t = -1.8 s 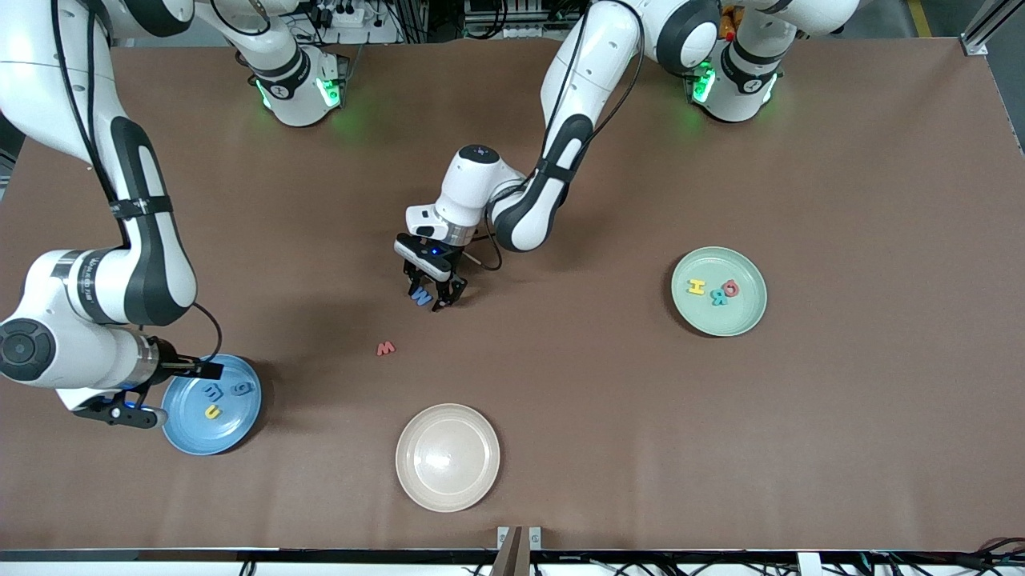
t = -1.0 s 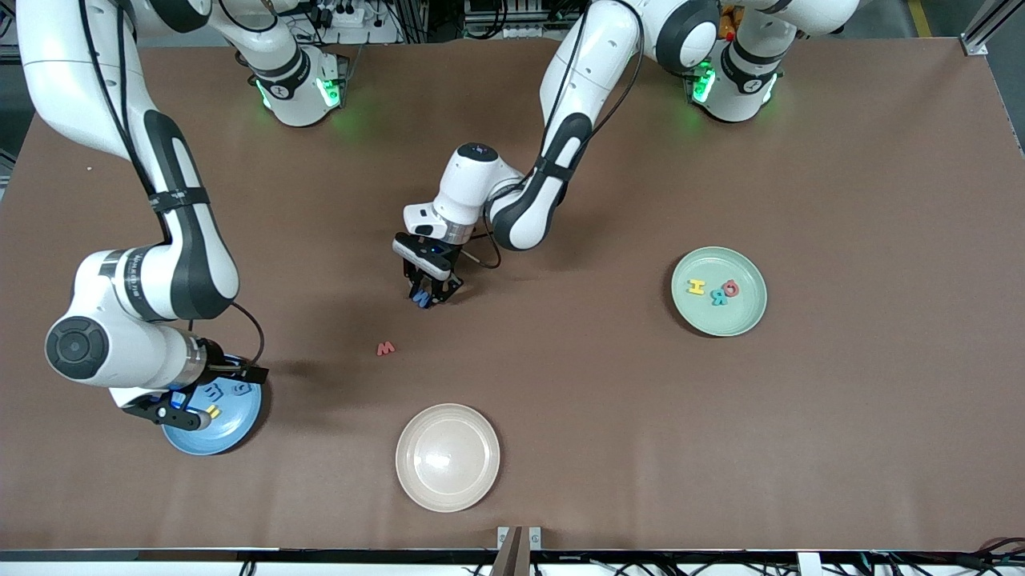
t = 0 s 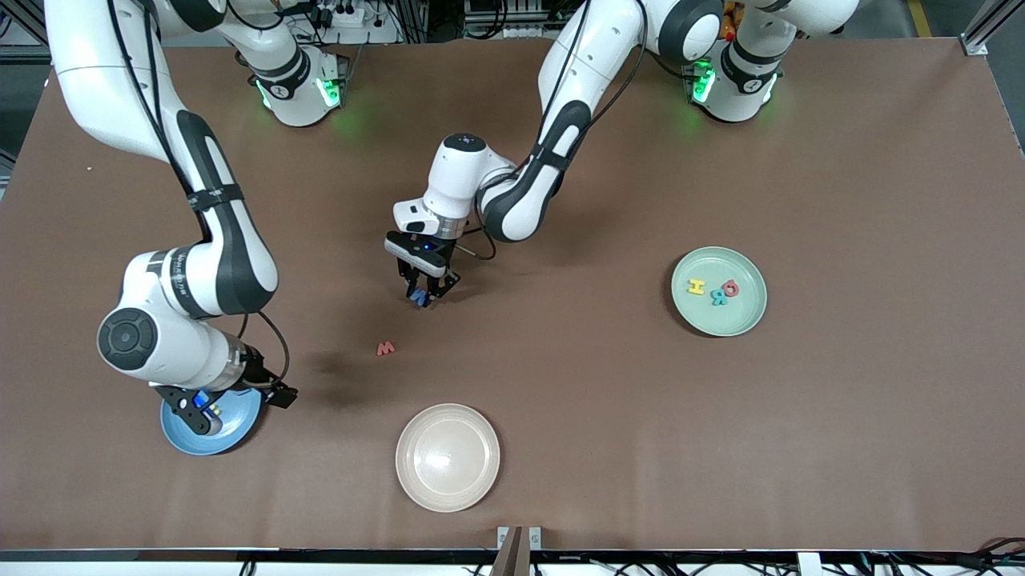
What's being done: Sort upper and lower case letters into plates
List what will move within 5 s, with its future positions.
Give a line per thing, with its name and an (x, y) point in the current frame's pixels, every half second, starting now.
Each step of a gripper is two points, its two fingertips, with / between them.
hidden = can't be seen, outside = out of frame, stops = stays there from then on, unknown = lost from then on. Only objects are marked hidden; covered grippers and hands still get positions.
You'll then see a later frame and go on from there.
blue foam letter: (416, 296) (452, 304) (488, 312) (514, 318) hidden hidden hidden hidden hidden (714, 266) (714, 266)
robot's left gripper: (409, 295)/(424, 304) (424, 295)/(439, 302) (458, 308)/(473, 316) (532, 314)/(547, 326) (643, 286)/(659, 300) (731, 284)/(747, 296) (711, 279)/(726, 289) (705, 274)/(735, 292) (695, 285)/(739, 296) (798, 285)/(852, 287) (851, 256)/(910, 246)
robot's right gripper: (261, 363)/(293, 393) (292, 353)/(318, 389) (308, 352)/(331, 389) (363, 329)/(381, 365) (368, 325)/(384, 362) (368, 325)/(384, 362) (368, 325)/(384, 362) (368, 325)/(384, 362) (368, 325)/(384, 362) (350, 341)/(365, 380) (376, 330)/(394, 367)

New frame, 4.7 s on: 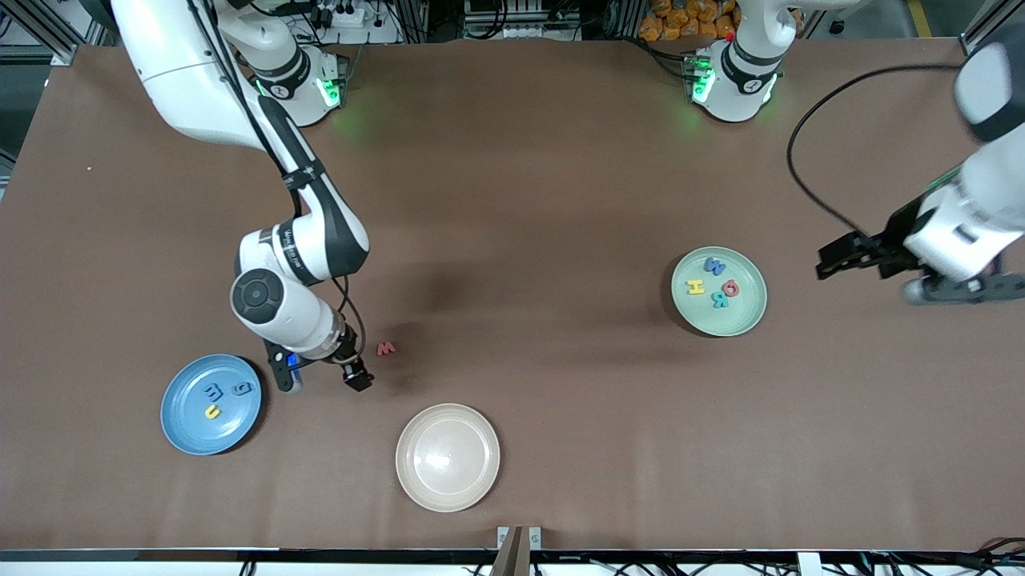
red foam letter w: (384, 347) hidden hidden hidden hidden hidden hidden hidden (200, 406) stops
robot's left gripper: (822, 275)/(879, 273) (855, 254)/(914, 243) (833, 236)/(895, 226) (831, 221)/(893, 213) (833, 225)/(895, 216) (832, 224)/(894, 216) (833, 225)/(894, 216) (836, 225)/(898, 216) (834, 221)/(896, 213) (830, 211)/(894, 204) (836, 205)/(901, 201)
robot's right gripper: (355, 339)/(370, 378) (380, 330)/(398, 366) (384, 334)/(399, 370) (383, 332)/(397, 368) (387, 343)/(395, 362) (375, 360)/(380, 371) (240, 395)/(248, 404) (195, 400)/(206, 408) (181, 368)/(222, 376) (165, 304)/(218, 301) (119, 245)/(181, 241)

